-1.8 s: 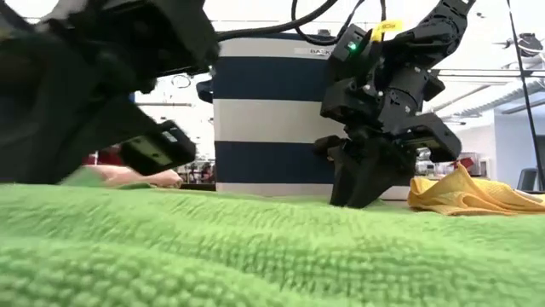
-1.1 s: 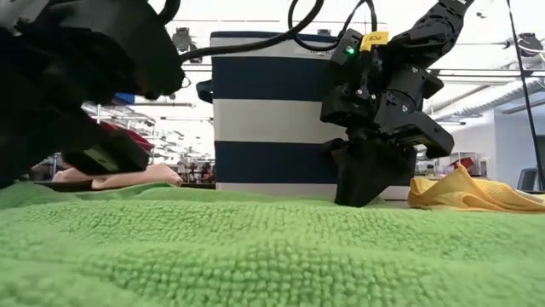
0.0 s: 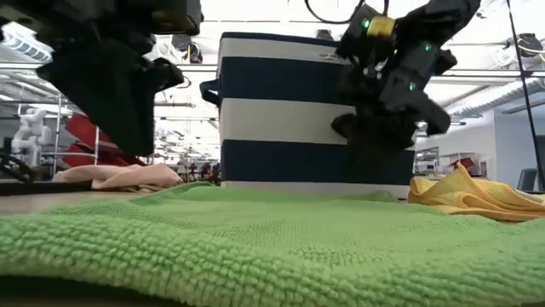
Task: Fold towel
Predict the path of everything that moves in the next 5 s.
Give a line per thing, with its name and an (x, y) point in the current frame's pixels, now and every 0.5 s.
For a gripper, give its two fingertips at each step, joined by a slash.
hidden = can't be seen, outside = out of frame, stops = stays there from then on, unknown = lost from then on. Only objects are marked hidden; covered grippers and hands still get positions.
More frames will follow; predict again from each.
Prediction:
green towel: (277, 243) (277, 243) (277, 243) (277, 243) (279, 241) (277, 244) (272, 153) (281, 183) (300, 182) (301, 191) (302, 199)
robot's left gripper: (149, 152)/(136, 152) (126, 123)/(100, 116) (12, 45)/outside outside outside outside outside (149, 97)/(149, 97) (230, 124)/(229, 124) (206, 161)/(206, 161) (206, 132)/(206, 132)
robot's right gripper: (355, 180)/(345, 179) (416, 128)/(386, 136) outside/(515, 103) outside/(529, 175) outside/(516, 206) outside outside outside (480, 70)/(480, 70) (445, 129)/(441, 128) (434, 155)/(431, 154)

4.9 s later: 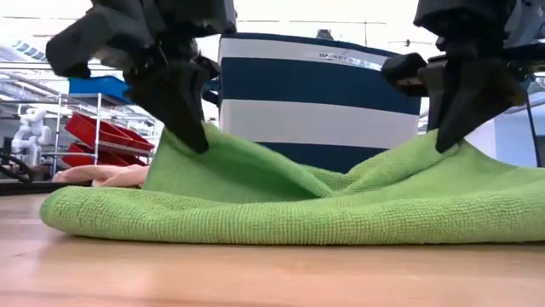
green towel: (302, 199) (301, 202) (299, 204) (298, 207) (301, 210) (302, 211) (302, 211) (303, 212) (307, 212) (310, 206) (300, 174)
robot's left gripper: (204, 146)/(204, 146) (191, 163)/(190, 163) (211, 161)/(204, 168) (212, 156)/(202, 170) (202, 142)/(194, 159) (191, 123)/(141, 115) (178, 177)/(145, 181) (175, 181)/(140, 182) (164, 216)/(130, 222) (150, 219)/(149, 220) (135, 99)/(134, 99)
robot's right gripper: (434, 150)/(431, 149) (431, 166)/(428, 166) (442, 170)/(417, 167) (440, 162)/(411, 160) (452, 148)/(416, 149) outside/(474, 83) outside/(493, 196) (543, 209)/(522, 208) (528, 209)/(523, 209) (526, 210)/(525, 210) (537, 146)/(537, 146)

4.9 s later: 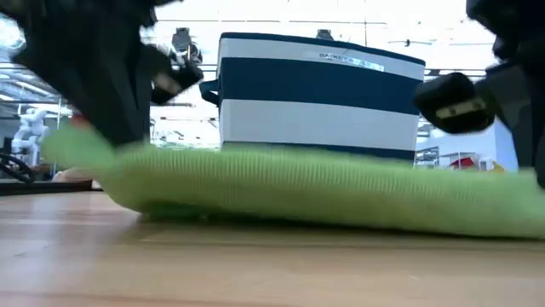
green towel: (305, 189) (281, 111) (285, 143) (276, 179) (269, 206) (268, 211) stops
robot's left gripper: (136, 145)/(136, 145) outside (153, 16)/(152, 16) (181, 115)/(180, 115) (196, 138)/(191, 143) (151, 131)/(125, 125) (143, 201)/(118, 204) (146, 201)/(121, 204) (143, 196)/(119, 198) (118, 165)/(83, 158) (133, 189)/(103, 190)
robot's right gripper: (539, 180)/(538, 180) outside (476, 11)/(475, 11) (395, 118)/(392, 118) (399, 118)/(380, 119) (458, 135)/(423, 141) (471, 163)/(431, 168) (459, 201)/(422, 202) (441, 187)/(420, 189) (433, 191)/(432, 191) (433, 191)/(433, 191)

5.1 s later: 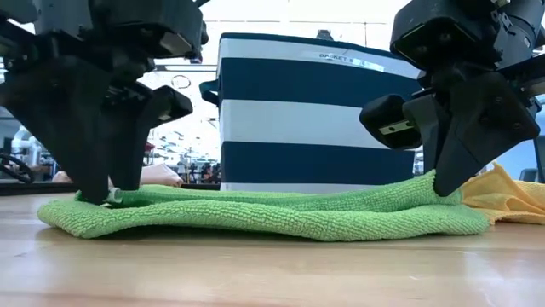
green towel: (268, 211) (268, 211) (269, 210) (269, 196) (260, 180) (261, 193) (258, 207) (259, 211) (256, 210) (244, 208) (241, 206)
robot's left gripper: (131, 195)/(100, 196) (152, 192)/(117, 198) (136, 196)/(134, 196) (144, 161)/(143, 161) (82, 128)/(81, 128) (67, 182)/(66, 182) (78, 176)/(38, 173) (149, 168)/(110, 163) (250, 182)/(236, 185) (255, 212)/(241, 218) (259, 211)/(246, 217)
robot's right gripper: (433, 191)/(433, 191) (433, 191)/(433, 191) (433, 191)/(433, 191) (425, 156)/(425, 156) (459, 148)/(459, 148) (490, 164)/(482, 165) outside/(484, 194) outside/(481, 164) (519, 185)/(457, 182) (471, 244)/(432, 231) (420, 190)/(419, 190)

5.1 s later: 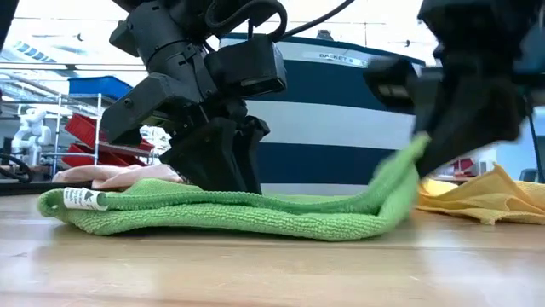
green towel: (240, 206) (260, 184) (265, 183) (261, 182) (249, 179) (239, 181) (232, 186) (234, 189) stops
robot's left gripper: (260, 211)/(247, 217) (296, 190)/(289, 194) (276, 176)/(270, 181) (203, 167)/(192, 172) (190, 200)/(176, 209) (196, 208)/(182, 217) stops
robot's right gripper: (405, 172)/(405, 171) (309, 92)/(309, 92) (305, 111)/(305, 111) (301, 108)/(301, 108) (280, 101)/(280, 101) (220, 142)/(219, 142) (207, 135)/(207, 134) (221, 155)/(212, 135) (272, 125)/(259, 113) (331, 156)/(301, 145) (358, 160)/(325, 149)

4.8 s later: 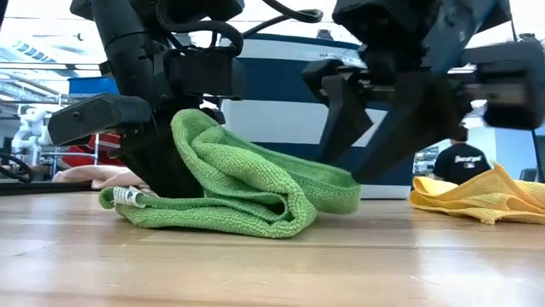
green towel: (236, 188) (236, 188) (232, 189) (229, 190) (227, 190) (224, 188) (218, 189) (217, 192) (216, 194) stops
robot's left gripper: (197, 209)/(183, 219) (197, 209)/(183, 219) (198, 204)/(183, 213) (173, 165)/(159, 171) (173, 183)/(160, 191) (185, 195)/(173, 202) (195, 193)/(184, 199) (195, 192)/(185, 199) (189, 194)/(178, 201) stops
robot's right gripper: (353, 175)/(320, 163) (364, 168)/(332, 158) (332, 182)/(307, 170) (321, 180)/(320, 179) (304, 152)/(304, 152) (262, 122)/(262, 122) (230, 111)/(230, 111) (222, 154)/(220, 150) (243, 138)/(239, 127) (249, 168)/(242, 161) (243, 191)/(240, 186)

